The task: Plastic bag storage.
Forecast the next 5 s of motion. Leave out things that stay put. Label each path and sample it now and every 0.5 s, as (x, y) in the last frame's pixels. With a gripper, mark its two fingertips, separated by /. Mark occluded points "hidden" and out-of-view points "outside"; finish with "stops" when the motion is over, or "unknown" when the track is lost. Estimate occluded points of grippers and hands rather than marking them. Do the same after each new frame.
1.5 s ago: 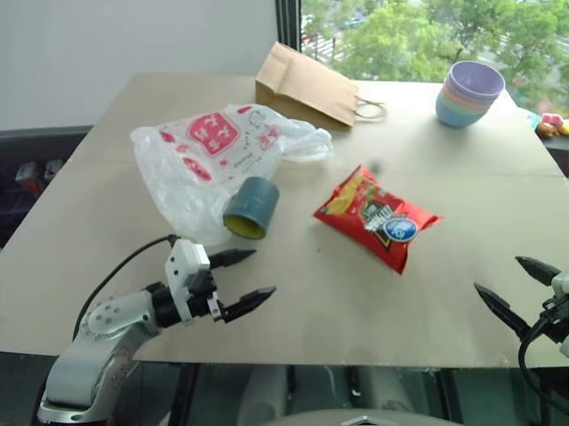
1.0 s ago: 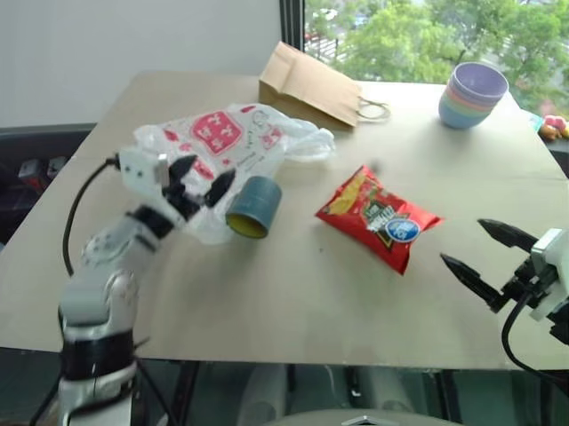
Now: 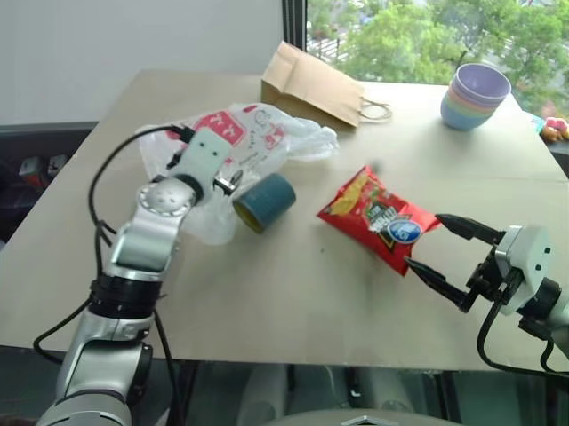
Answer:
white plastic bag with red print: (222, 162) (226, 162) (229, 162) (228, 162) (227, 162) (226, 162) (231, 154) (228, 155) (238, 151) (246, 159) (246, 164)
blue mug with yellow interior: (264, 203) (279, 205) (294, 208) (319, 220) (312, 221) (308, 222) (308, 222) (308, 222) (303, 222) (303, 216) (288, 193)
red chip bag: (380, 219) (382, 220) (384, 221) (395, 219) (396, 220) (397, 221) (397, 221) (397, 221) (395, 218) (397, 219) (392, 217)
left gripper: (201, 160)/(239, 174) (228, 173)/(258, 187) (256, 186)/(277, 201) (269, 193)/(296, 205) (240, 178)/(271, 195) (217, 161)/(252, 184) (223, 143)/(255, 169) (218, 163)/(244, 174) (238, 113)/(239, 119) (234, 122)/(234, 128) (240, 134)/(240, 138)
right gripper: (404, 257)/(435, 215) (404, 255)/(435, 212) (404, 252)/(435, 210) (401, 250)/(434, 208) (399, 250)/(432, 208) (397, 249)/(430, 208) (397, 246)/(431, 203) (397, 247)/(430, 203) (323, 248)/(340, 200) (300, 228)/(317, 190) (292, 199)/(302, 173)

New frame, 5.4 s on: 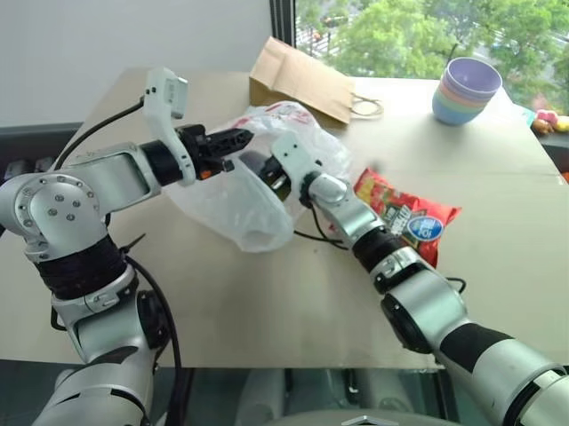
white plastic bag with red print: (254, 171) (262, 168) (265, 171) (265, 173) (265, 173) (254, 174) (247, 178) (252, 175) (249, 181) (247, 183) (245, 178)
blue mug with yellow interior: (262, 175) (257, 181) (252, 184) (250, 185) (250, 185) (246, 186) (241, 187) (247, 187) (245, 188) (241, 189) (239, 188)
red chip bag: (397, 217) (398, 218) (393, 217) (395, 218) (360, 193) (335, 169) (271, 160) (266, 160) (264, 164) stops
left gripper: (252, 132)/(252, 137) (254, 130)/(254, 134) (262, 134)/(261, 138) (267, 139)/(266, 143) (265, 137)/(265, 141) (273, 148)/(271, 152) (276, 160)/(274, 163) (270, 152)/(269, 157) (257, 149)/(271, 157) (249, 217)/(261, 232) (265, 220)/(273, 233)
right gripper: (260, 177)/(270, 160) (297, 188)/(317, 156) (376, 212)/(404, 192) (413, 229)/(426, 228) (379, 198)/(385, 200) (355, 169)/(359, 168) (281, 161)/(286, 157) (284, 192)/(307, 169) (316, 149)/(333, 132) (345, 155)/(359, 138) (351, 149)/(361, 135)

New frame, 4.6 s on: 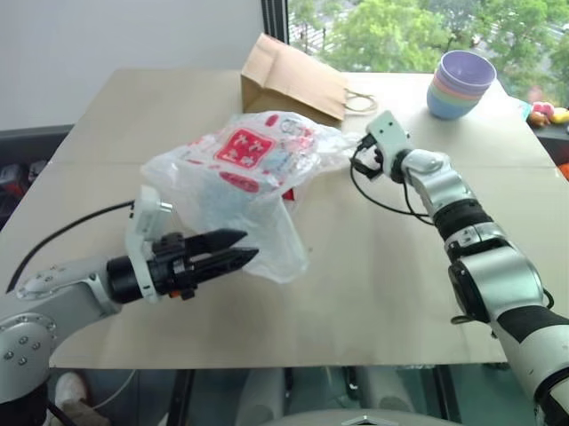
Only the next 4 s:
white plastic bag with red print: (246, 184) (245, 176) (243, 169) (253, 160) (263, 168) (270, 171) (308, 163) (347, 154) (360, 174)
red chip bag: (260, 166) (260, 163) (259, 161) (261, 157) (270, 166) (273, 168) (312, 160) (351, 152) (365, 171)
left gripper: (247, 233)/(259, 250) (269, 217)/(277, 229) (292, 201)/(294, 208) (257, 162)/(259, 166) (253, 199)/(254, 203) (258, 200)/(259, 204) (257, 180)/(258, 184) (257, 160)/(258, 164) (271, 202)/(272, 206)
right gripper: (350, 160)/(364, 142) (351, 146)/(361, 133) (352, 132)/(358, 125) (356, 134)/(362, 127) (358, 169)/(377, 149) (356, 171)/(379, 157) (403, 166)/(418, 156) (451, 161)/(457, 156) (446, 201)/(450, 197)

